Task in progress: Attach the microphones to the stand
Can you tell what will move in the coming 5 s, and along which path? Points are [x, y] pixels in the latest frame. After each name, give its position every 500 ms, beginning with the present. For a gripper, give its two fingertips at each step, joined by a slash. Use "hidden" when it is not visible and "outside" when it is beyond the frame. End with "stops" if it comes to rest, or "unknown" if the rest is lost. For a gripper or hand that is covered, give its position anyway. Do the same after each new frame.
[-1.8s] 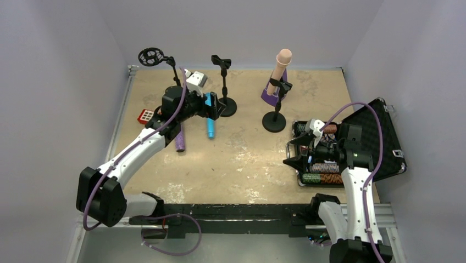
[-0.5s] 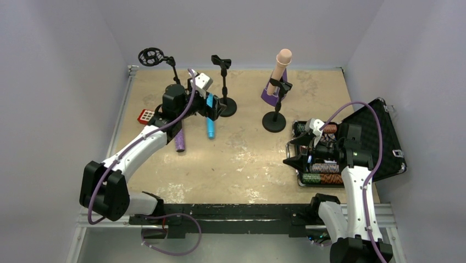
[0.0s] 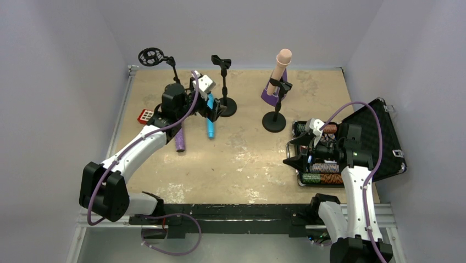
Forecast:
black round-base microphone stand: [224, 87] [224, 87] [224, 87] [224, 87] [224, 87] [224, 87] [222, 86] [225, 97] [232, 119] [239, 139] [245, 148]
robot's left gripper: [211, 92]/[226, 107] [212, 90]/[226, 107] [212, 89]/[226, 106] [213, 89]/[227, 106] [219, 82]/[231, 98] [216, 74]/[228, 86] [226, 76]/[228, 78] [228, 79]/[229, 80] [234, 102]/[235, 103] [246, 127]/[247, 128] [250, 134]/[253, 136]

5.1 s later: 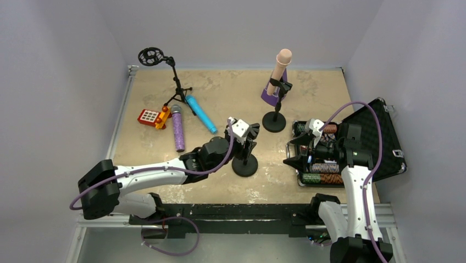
purple glitter microphone: [178, 129] [178, 129] [178, 129] [178, 129] [178, 129] [178, 129] [178, 129] [178, 129] [178, 129] [180, 129] [187, 137]
robot's left gripper: [245, 134]/[255, 141] [229, 139]/[245, 152] [209, 148]/[227, 160] [191, 146]/[211, 153] [182, 143]/[203, 146] [178, 141]/[198, 141] [173, 141]/[194, 140] [168, 142]/[189, 140] [171, 140]/[190, 138] [176, 146]/[187, 144] [181, 146]/[188, 145]

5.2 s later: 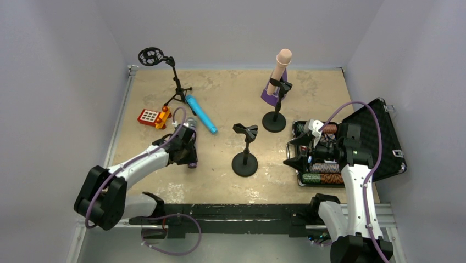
purple glitter microphone: [191, 143] [196, 149] [196, 151] [198, 151] [198, 151] [195, 150] [193, 149] [197, 153] stops
robot's left gripper: [188, 161]/[196, 160] [192, 169]/[200, 168] [182, 149]/[200, 148] [191, 144]/[206, 146] [195, 147]/[204, 148] [192, 139]/[201, 140] [192, 142]/[199, 148] [198, 146]/[204, 153] stops

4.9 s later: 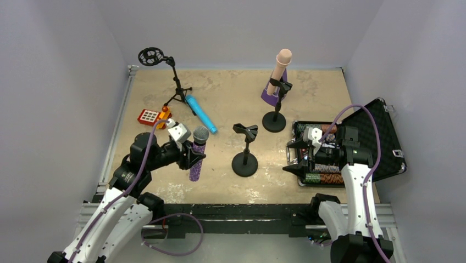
purple glitter microphone: [198, 153] [198, 154] [198, 154] [198, 154] [198, 154] [203, 141] [212, 121] [228, 117] [235, 118] [237, 118] [241, 115]
robot's left gripper: [199, 147]/[205, 154] [200, 147]/[205, 154] [200, 147]/[205, 154] [200, 146]/[205, 154] [200, 147]/[205, 154] [200, 145]/[206, 153] [212, 116]/[217, 124] [233, 110]/[236, 120] [240, 111]/[243, 121] [241, 112]/[244, 122] [245, 109]/[248, 119]
robot's right gripper: [283, 167]/[287, 146] [283, 169]/[287, 147] [287, 161]/[290, 136] [267, 145]/[268, 119] [249, 143]/[251, 118] [246, 143]/[248, 122] [247, 136]/[248, 129] [247, 138]/[248, 130] [246, 143]/[248, 126] [247, 138]/[248, 130] [247, 137]/[249, 129]

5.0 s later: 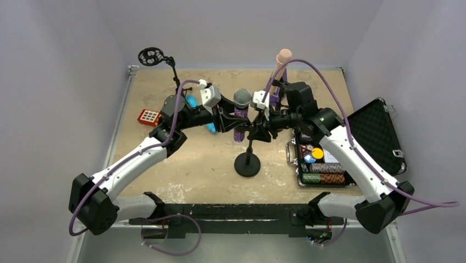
black round-base microphone stand: [248, 149] [249, 151] [249, 151] [249, 152] [249, 152] [250, 153] [250, 153] [250, 153] [250, 153] [245, 144] [232, 115]
purple glitter microphone: [241, 115] [244, 118] [245, 118] [245, 119] [244, 120] [244, 122] [244, 122] [244, 122] [244, 122] [237, 111] [218, 78]
robot's left gripper: [245, 109]/[248, 119] [248, 112]/[251, 122] [249, 113]/[251, 123] [252, 113]/[254, 123] [238, 102]/[247, 123] [204, 123]/[218, 142] [212, 151]/[223, 165] [205, 149]/[218, 161] [205, 152]/[218, 163] [203, 153]/[216, 164] [190, 147]/[206, 161]
robot's right gripper: [247, 137]/[249, 128] [254, 145]/[257, 121] [252, 138]/[253, 131] [253, 146]/[254, 124] [267, 149]/[270, 124] [275, 163]/[279, 138] [277, 167]/[281, 144] [274, 171]/[272, 148] [257, 156]/[258, 136] [246, 148]/[246, 147] [228, 114]/[228, 112]

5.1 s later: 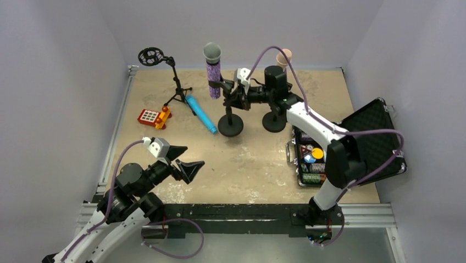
black round-base microphone stand: [229, 108] [227, 97] [230, 102] stops
purple glitter microphone: [213, 70] [211, 57] [215, 62] [225, 67] stops
black round-base microphone stand: [277, 106] [272, 99] [267, 95] stops
peach microphone: [279, 72] [277, 63] stops
robot's left gripper: [188, 147]/[204, 161] [186, 148]/[203, 162] [186, 148]/[203, 162] [186, 148]/[203, 162] [182, 147]/[199, 160] [177, 149]/[195, 159] [176, 146]/[196, 154] [170, 140]/[192, 145] [149, 113]/[172, 110] [164, 81]/[183, 83] [172, 79]/[185, 82]
robot's right gripper: [224, 102]/[224, 101] [221, 85]/[221, 85] [224, 95]/[225, 94] [226, 100]/[231, 90] [232, 112]/[239, 97] [257, 141]/[260, 123] [277, 156]/[282, 135] [280, 154]/[287, 135] stops

